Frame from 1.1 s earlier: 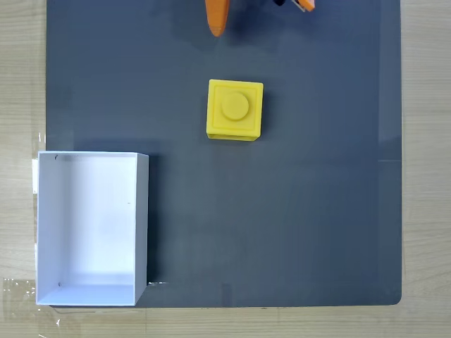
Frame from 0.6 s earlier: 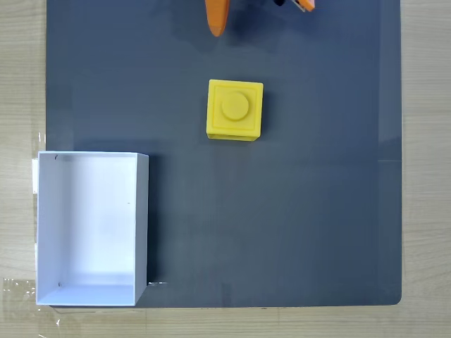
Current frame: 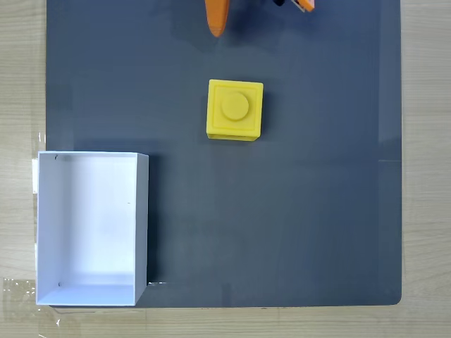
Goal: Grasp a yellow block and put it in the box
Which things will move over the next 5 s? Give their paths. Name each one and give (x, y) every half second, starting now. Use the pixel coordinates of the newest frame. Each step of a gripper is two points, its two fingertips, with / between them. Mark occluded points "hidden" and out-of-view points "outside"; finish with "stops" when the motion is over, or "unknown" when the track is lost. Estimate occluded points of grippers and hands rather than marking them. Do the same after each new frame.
yellow block: (235, 111) (235, 111) (235, 111) (235, 111) (235, 111) (235, 110) (226, 152) (161, 228) (65, 253) (86, 250) (104, 252)
gripper: (214, 35)/(214, 36) (213, 59)/(213, 60) (224, 68)/(224, 70) (223, 60)/(228, 124) (231, 79)/(238, 136) (235, 86)/(242, 136) (240, 111)/(247, 149) (139, 223)/(133, 273) (78, 239)/(68, 281) (95, 235)/(88, 274) (90, 233)/(86, 300)

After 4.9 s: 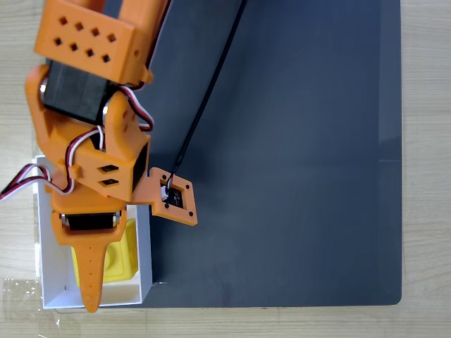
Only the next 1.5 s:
gripper: (94, 234)/(91, 300) (104, 197)/(87, 243) (196, 72)/(195, 74) (212, 52)/(213, 54)

